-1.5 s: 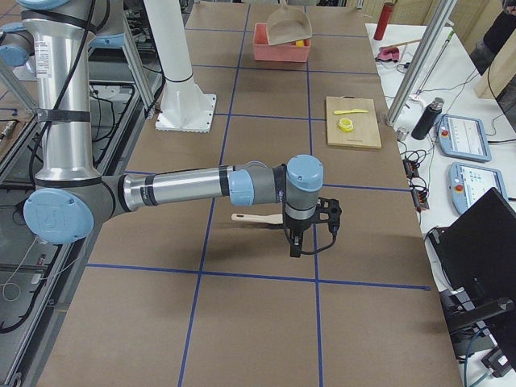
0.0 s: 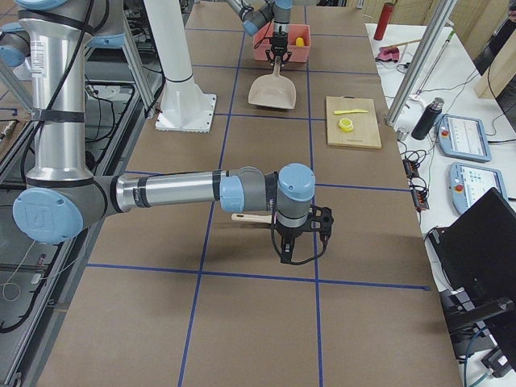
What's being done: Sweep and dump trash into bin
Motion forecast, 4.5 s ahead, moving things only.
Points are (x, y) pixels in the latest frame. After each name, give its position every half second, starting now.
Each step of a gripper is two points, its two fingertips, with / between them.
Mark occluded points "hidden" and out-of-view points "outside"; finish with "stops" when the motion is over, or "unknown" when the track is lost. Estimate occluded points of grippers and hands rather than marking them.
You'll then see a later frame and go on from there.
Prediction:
robot's left gripper: (278, 74)/(272, 73) (279, 77)/(272, 77) (282, 77)/(270, 75) (294, 61)/(277, 61) (306, 30)/(291, 34) (300, 6)/(290, 11) outside outside outside outside

